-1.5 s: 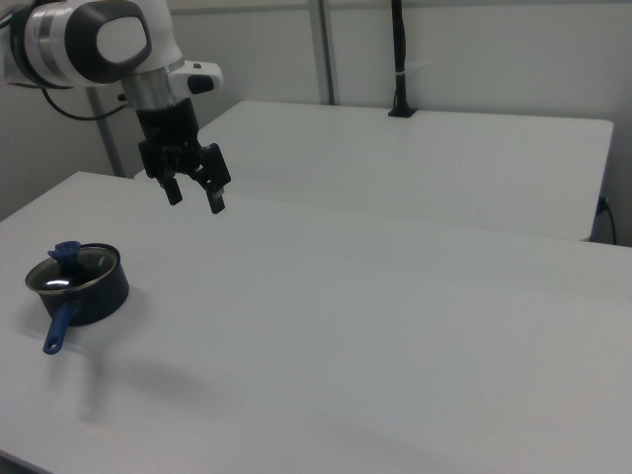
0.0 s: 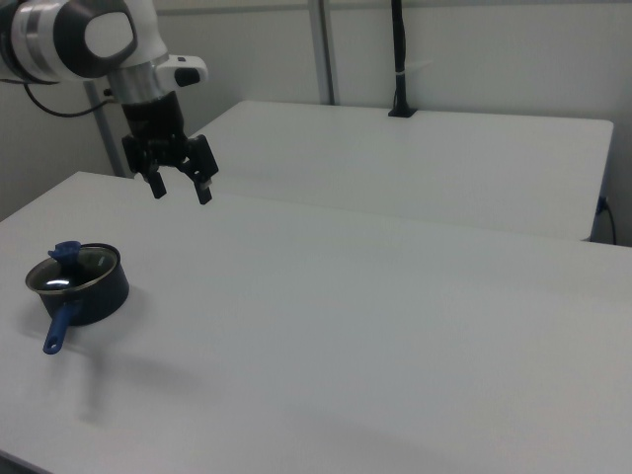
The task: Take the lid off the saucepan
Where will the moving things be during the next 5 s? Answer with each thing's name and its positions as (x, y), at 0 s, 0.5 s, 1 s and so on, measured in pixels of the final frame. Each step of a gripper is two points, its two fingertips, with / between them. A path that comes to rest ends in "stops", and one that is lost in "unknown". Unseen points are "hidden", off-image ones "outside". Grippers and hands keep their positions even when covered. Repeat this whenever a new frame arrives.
gripper: (206, 203)/(165, 198) (172, 185)/(130, 179) (136, 194)/(95, 190) (99, 216)/(57, 215) (82, 233)/(40, 233) (76, 228)/(35, 228) (77, 226)/(35, 225) (76, 225)/(35, 224) (79, 233)/(40, 233) (84, 248)/(46, 248) (79, 254)/(48, 254)

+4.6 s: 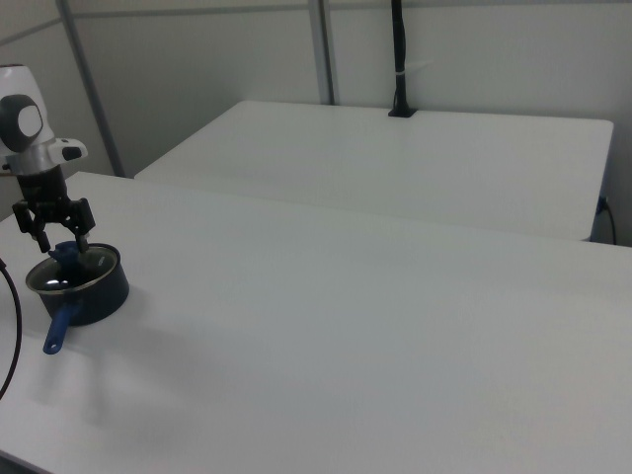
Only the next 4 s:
glass lid with blue knob: (72, 267) (70, 267) (83, 262) (114, 250) (145, 238) (179, 269) (215, 304) (236, 326) (236, 326)
gripper: (84, 251)/(48, 251) (78, 255)/(49, 255) (78, 256)/(52, 256) (81, 232)/(55, 232) (150, 222)/(123, 221) (218, 289)/(193, 287) (243, 309)/(219, 307) (254, 287)/(216, 284) (235, 217)/(196, 212)

